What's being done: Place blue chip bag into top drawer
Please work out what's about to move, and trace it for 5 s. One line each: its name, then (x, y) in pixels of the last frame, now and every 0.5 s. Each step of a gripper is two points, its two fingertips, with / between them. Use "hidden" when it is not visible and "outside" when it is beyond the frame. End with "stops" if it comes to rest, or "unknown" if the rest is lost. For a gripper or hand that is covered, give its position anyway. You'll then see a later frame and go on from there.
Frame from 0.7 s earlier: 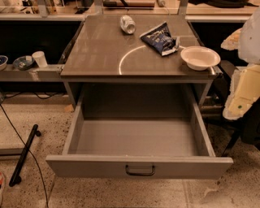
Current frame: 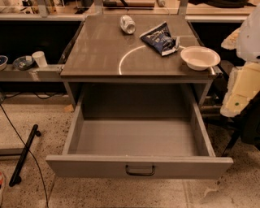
blue chip bag: (160, 39) (160, 39) (160, 39) (160, 39) (160, 39) (160, 39) (159, 39) (155, 37) (148, 34) (130, 54) (119, 86)
robot gripper: (227, 115)/(222, 46) (200, 89)/(199, 42) (173, 64)/(177, 38) (161, 53)/(167, 30) (153, 49)/(161, 28) (150, 48)/(159, 29) (155, 46)/(159, 33) (157, 43)/(157, 37) (154, 39)/(154, 36) (141, 58)/(141, 53) (130, 88)/(129, 83)

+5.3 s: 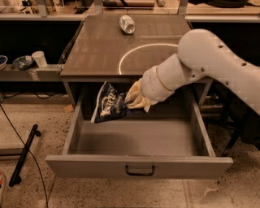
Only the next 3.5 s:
blue chip bag: (116, 104) (116, 112) (115, 120) (119, 127) (123, 133) (125, 138) stops
robot gripper: (127, 106)/(126, 101) (126, 114)/(124, 109) (125, 121)/(123, 117) (130, 129)/(122, 107) (135, 136)/(120, 98) (143, 138)/(123, 87) (158, 127)/(135, 72) (173, 115)/(147, 57)

